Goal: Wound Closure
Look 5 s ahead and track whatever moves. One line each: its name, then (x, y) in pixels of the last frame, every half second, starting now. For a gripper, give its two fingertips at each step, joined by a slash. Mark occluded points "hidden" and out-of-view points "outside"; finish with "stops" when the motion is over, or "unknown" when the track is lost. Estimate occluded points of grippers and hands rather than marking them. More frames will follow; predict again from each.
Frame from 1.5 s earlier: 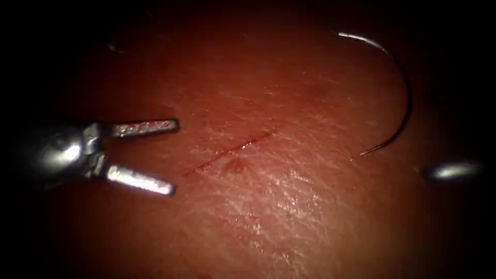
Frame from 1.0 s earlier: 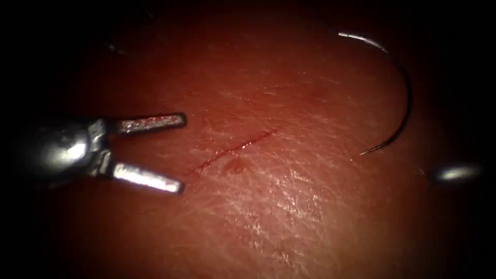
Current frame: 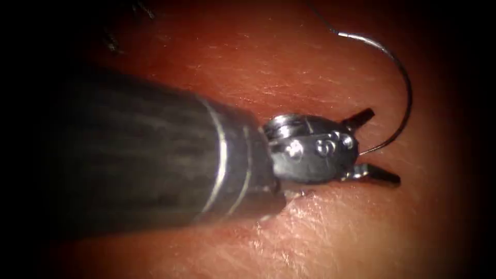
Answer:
curved suture needle: (390, 87) (389, 82) (389, 78) (333, 77) (277, 76) (260, 82) (269, 92) (283, 97) (290, 104) (297, 88) (275, 97)
left gripper: (374, 112)/(400, 181) (370, 122)/(385, 164) (367, 132)/(370, 146) (300, 129)/(304, 144) (234, 127)/(237, 142) (211, 131)/(214, 146) (218, 140)/(219, 155) (225, 127)/(227, 166) (221, 69)/(232, 198) (243, 77)/(251, 167) (279, 120)/(281, 177)
right gripper: outside outside outside outside (324, 39)/(308, 97) (310, 50)/(297, 98) (286, 69)/(279, 99) (290, 78)/(286, 100) (311, 73)/(310, 91) (325, 51)/(323, 71) (305, 60)/(304, 83)

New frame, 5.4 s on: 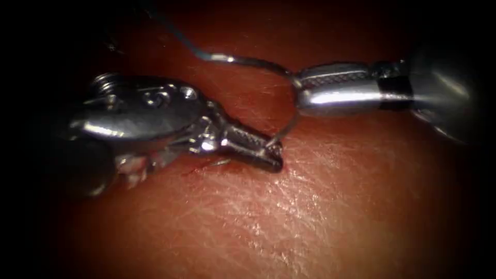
curved suture needle: (267, 104) (268, 104) (265, 94) (265, 90) (269, 90) (279, 94) (290, 98) (298, 100) (292, 96) (268, 85) (233, 77)
left gripper: (281, 148)/(281, 166) (284, 152)/(285, 169) (286, 130)/(289, 144) (285, 126)/(290, 140) (285, 124)/(292, 138) (285, 123)/(294, 140) (286, 123)/(297, 143) (274, 122)/(285, 144) (243, 138)/(253, 159) (227, 172)/(236, 192) (229, 186)/(238, 202)
right gripper: (298, 78)/(298, 101) (298, 33)/(302, 110) (322, 0)/(292, 83) (296, 8)/(263, 94) (281, 15)/(249, 94) (281, 18)/(258, 77) (282, 21)/(267, 60) (283, 19)/(273, 46) (267, 15)/(262, 43) (228, 17)/(229, 44) (194, 21)/(195, 44)

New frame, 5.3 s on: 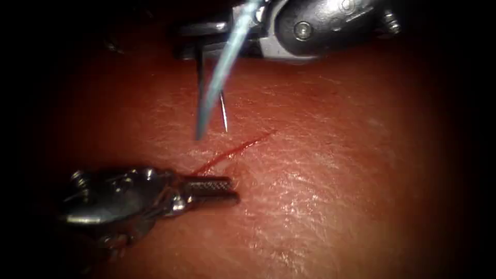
curved suture needle: (211, 80) (195, 92) (196, 93) (198, 115) (205, 124) (206, 112) (203, 98) (200, 95) (201, 102) (201, 112) (206, 128)
left gripper: (232, 184)/(239, 198) (232, 189)/(239, 203) (229, 190)/(236, 204) (223, 188)/(230, 202) (230, 191)/(236, 205) (239, 196)/(245, 210) (240, 198)/(247, 211) (238, 197)/(245, 211) (237, 197)/(244, 211) (236, 198)/(243, 211) (233, 197)/(239, 212)
right gripper: (172, 30)/(174, 53) (156, 41)/(159, 63) (154, 42)/(159, 63) (153, 75)/(160, 95) (162, 86)/(168, 109) (164, 65)/(169, 87) (162, 49)/(166, 72) (160, 36)/(160, 58) (157, 41)/(157, 63) (153, 51)/(154, 71) (160, 75)/(162, 95)

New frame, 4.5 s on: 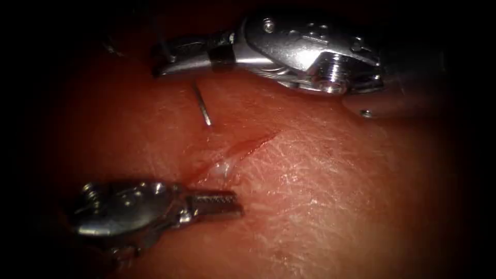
curved suture needle: (201, 112) (206, 128) (210, 138) (214, 141) (217, 144) (219, 147) (224, 160) (244, 208) (254, 224) (255, 187) (258, 136)
left gripper: (236, 198)/(243, 211) (233, 197)/(239, 212) (230, 193)/(237, 216) (230, 183)/(241, 226) (230, 174)/(245, 235) (239, 171)/(253, 227) (267, 188)/(272, 208) (298, 243)/(304, 254) (315, 264)/(322, 275) (319, 221)/(326, 247) (319, 170)/(327, 193)
right gripper: (153, 51)/(154, 71) (160, 75)/(162, 95) (179, 87)/(183, 111) (217, 82)/(224, 115) (254, 77)/(265, 119) (274, 75)/(286, 122) (268, 75)/(279, 123) (266, 74)/(277, 124) (262, 77)/(272, 127) (267, 78)/(275, 128) (285, 80)/(291, 131)

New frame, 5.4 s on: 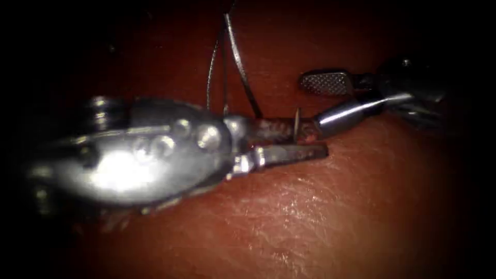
curved suture needle: (260, 95) (261, 132) (269, 136) (272, 140) (268, 146) (274, 149) (274, 146) (281, 146) (274, 136) (257, 126) (231, 111)
left gripper: (319, 129)/(328, 150) (313, 176)/(315, 198) (317, 187)/(319, 208) (322, 197)/(323, 219) (323, 203)/(324, 224) (325, 205)/(325, 226) (304, 203)/(305, 228) (237, 191)/(237, 220) (223, 161)/(224, 169) (218, 159)/(217, 165) (215, 167)/(212, 174)
right gripper: (299, 81)/(304, 133) (290, 72)/(296, 110) (259, 84)/(263, 117) (247, 91)/(254, 113) (238, 110)/(244, 128) (233, 113)/(238, 129) (237, 106)/(243, 123) (241, 91)/(246, 106) (235, 74)/(239, 91) (222, 60)/(225, 78) (202, 38)/(204, 53)

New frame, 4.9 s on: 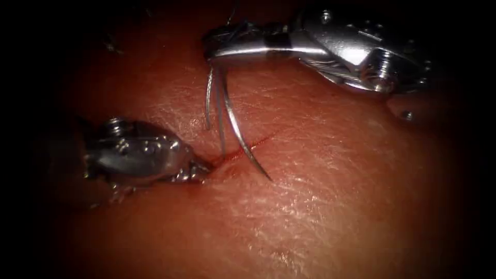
curved suture needle: (233, 110) (217, 115) (212, 118) (212, 124) (215, 125) (214, 126) (216, 128) (218, 132) (219, 135) (221, 143) (227, 151)
left gripper: (215, 167)/(212, 174) (215, 167)/(212, 175) (215, 167)/(211, 176) (213, 170)/(208, 179) (203, 168)/(200, 179) (197, 173)/(195, 184) (206, 190)/(205, 202) (247, 226)/(246, 240) (268, 245)/(267, 256) (252, 236)/(251, 246) (241, 233)/(241, 245)
right gripper: (204, 40)/(206, 55) (187, 28)/(188, 43) (183, 29)/(183, 45) (184, 38)/(184, 58) (192, 41)/(192, 61) (188, 52)/(188, 72) (189, 60)/(191, 80) (190, 60)/(192, 82) (189, 60)/(191, 81) (190, 67)/(193, 88) (199, 82)/(203, 103)

